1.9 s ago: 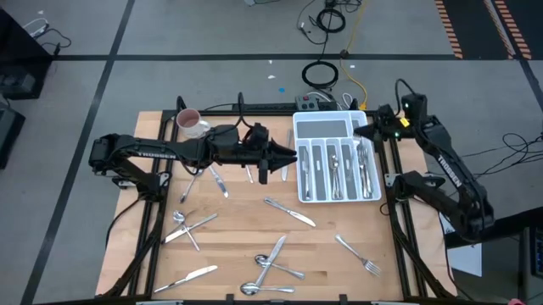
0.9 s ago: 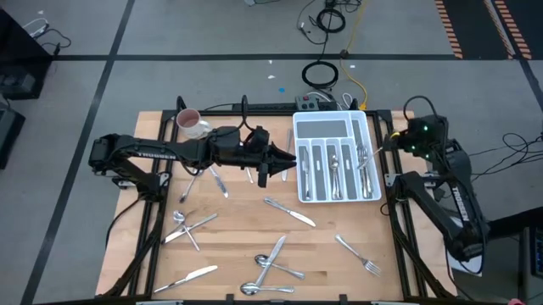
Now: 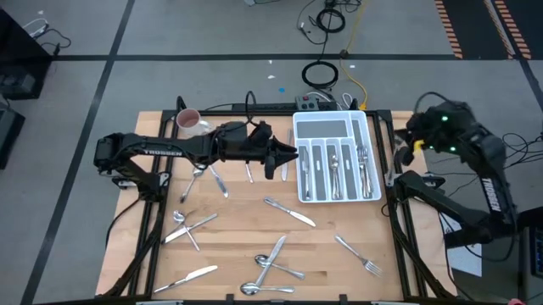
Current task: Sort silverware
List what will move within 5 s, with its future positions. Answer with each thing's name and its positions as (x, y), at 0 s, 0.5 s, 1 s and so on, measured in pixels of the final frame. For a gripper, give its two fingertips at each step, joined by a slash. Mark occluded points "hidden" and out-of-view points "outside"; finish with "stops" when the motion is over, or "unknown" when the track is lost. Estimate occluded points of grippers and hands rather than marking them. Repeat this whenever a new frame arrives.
silver fork: (394, 164) (386, 144) (378, 152) (366, 168) (363, 170) stops
robot's left gripper: (297, 149)/(298, 154) (303, 141)/(303, 144) (305, 140)/(305, 143) (305, 138)/(305, 141) (305, 140)/(305, 143) (305, 143)/(305, 146) (305, 143)/(305, 147) (305, 144)/(305, 147) (305, 144)/(305, 147) (305, 144)/(305, 147) (277, 152)/(281, 157)
robot's right gripper: (393, 131)/(393, 131) (398, 118)/(398, 118) (378, 143)/(378, 143) (355, 151)/(355, 151) (360, 145)/(360, 145) (360, 149)/(360, 149) (360, 150)/(361, 148) (360, 150)/(361, 148) (360, 151)/(361, 148) (354, 153)/(356, 146) (352, 135)/(352, 127)

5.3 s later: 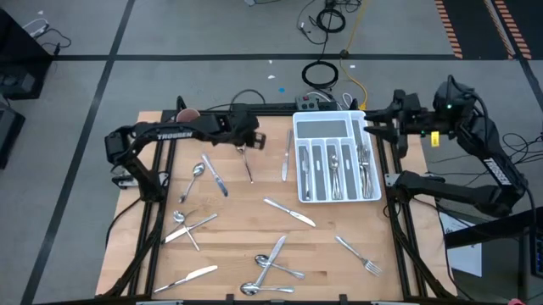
large silver spoon: (245, 161) (245, 161) (245, 161) (258, 157) (274, 152) (290, 147) (279, 178) (269, 203) (268, 204) (271, 196) (292, 221)
robot's left gripper: (248, 138)/(254, 140) (235, 144)/(241, 144) (244, 158)/(250, 158) (245, 152)/(246, 152) (257, 154)/(258, 154) (295, 139)/(295, 139) (256, 179)/(256, 179) (268, 208)/(268, 208) (274, 201)/(274, 201) (274, 194)/(274, 194) (278, 187)/(278, 187)
robot's right gripper: (362, 127)/(362, 118) (358, 129)/(359, 120) (356, 129)/(357, 121) (356, 130)/(357, 121) (356, 132)/(357, 124) (344, 123)/(345, 116) (328, 145)/(326, 132) (309, 162)/(304, 149) (300, 175)/(295, 163) (305, 179)/(299, 167) (308, 175)/(303, 163)

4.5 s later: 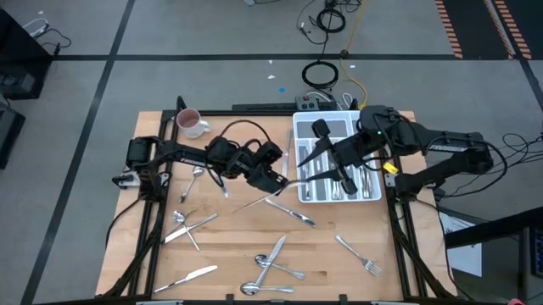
large silver spoon: (271, 196) (292, 221) (313, 246) (322, 256) (322, 256) (320, 254) (317, 250) (316, 224) (318, 187) (332, 175) (330, 181)
large silver fork: (359, 256) (359, 256) (359, 256) (359, 256) (358, 256) (370, 267) (379, 275) stops
robot's left gripper: (274, 194)/(274, 194) (278, 187)/(278, 187) (286, 186)/(286, 186) (274, 181)/(274, 181) (243, 179)/(243, 179) (238, 188)/(238, 188) (237, 189)/(237, 189) (237, 189)/(237, 189) (241, 183)/(241, 183) (276, 173)/(276, 173) (301, 164)/(297, 167)
robot's right gripper: (305, 179)/(299, 167) (308, 175)/(303, 163) (323, 208)/(319, 198) (331, 259)/(326, 251) (322, 263)/(316, 255) (320, 254)/(319, 253) (317, 252)/(317, 252) (305, 234)/(305, 234) (317, 180)/(317, 180) (333, 174)/(333, 174) (331, 178)/(331, 178)

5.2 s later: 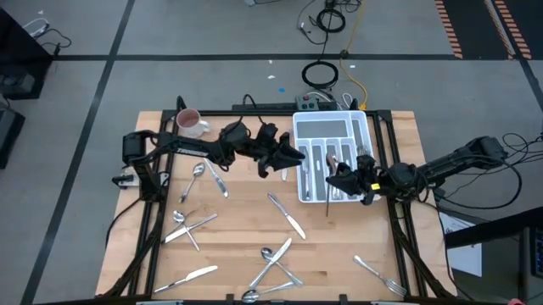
large silver spoon: (329, 183) (318, 182) (306, 186) (301, 188) (300, 188) (300, 188) (299, 188) (297, 187) (297, 186) (298, 183) (300, 181)
robot's right gripper: (327, 180)/(327, 180) (315, 180)/(315, 180) (303, 182)/(303, 182) (301, 184)/(301, 184) (299, 184)/(299, 184) (299, 184)/(299, 184) (296, 183)/(296, 183) (294, 181)/(293, 177) (299, 173)/(300, 169) (303, 161)/(304, 157) (304, 156)/(305, 153)

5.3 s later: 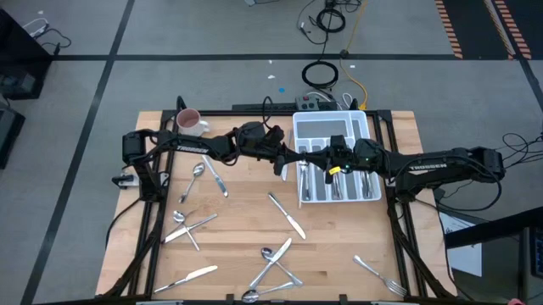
large silver spoon: (301, 180) (314, 179) (338, 172) stops
robot's left gripper: (303, 160)/(303, 160) (300, 164)/(301, 168) (300, 168)/(301, 171) (301, 169)/(301, 173) (301, 169)/(301, 173) (301, 169)/(301, 173) (298, 168)/(300, 172) (256, 210)/(256, 216) (236, 209)/(239, 214) (186, 195)/(192, 199) (180, 214)/(186, 216)
robot's right gripper: (304, 154)/(304, 154) (314, 154)/(314, 154) (339, 145)/(339, 145) (335, 144)/(335, 144) (332, 151)/(332, 151) (331, 148)/(332, 147) (334, 130)/(337, 127) (342, 144)/(344, 139) (330, 154)/(331, 149) (319, 160)/(321, 155) (315, 161)/(316, 155)

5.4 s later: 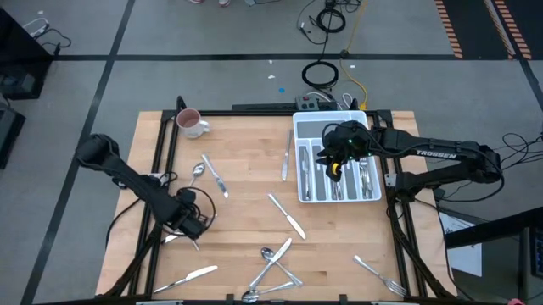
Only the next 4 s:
small silver fork: (179, 225) (179, 225) (185, 223) (212, 205) (257, 178) (273, 189) (273, 196) stops
robot's left gripper: (182, 215)/(188, 218) (187, 218)/(189, 219) (190, 218)/(190, 218) (230, 188)/(230, 188) (265, 165)/(265, 165) (282, 183)/(282, 183) (282, 187)/(282, 187) stops
robot's right gripper: (315, 161)/(317, 156) (315, 161)/(316, 156) (313, 159)/(315, 154) (304, 150)/(306, 145) (296, 140)/(297, 136) (292, 166)/(291, 158) (285, 174)/(283, 165) (276, 179)/(274, 170) (272, 182)/(269, 174)

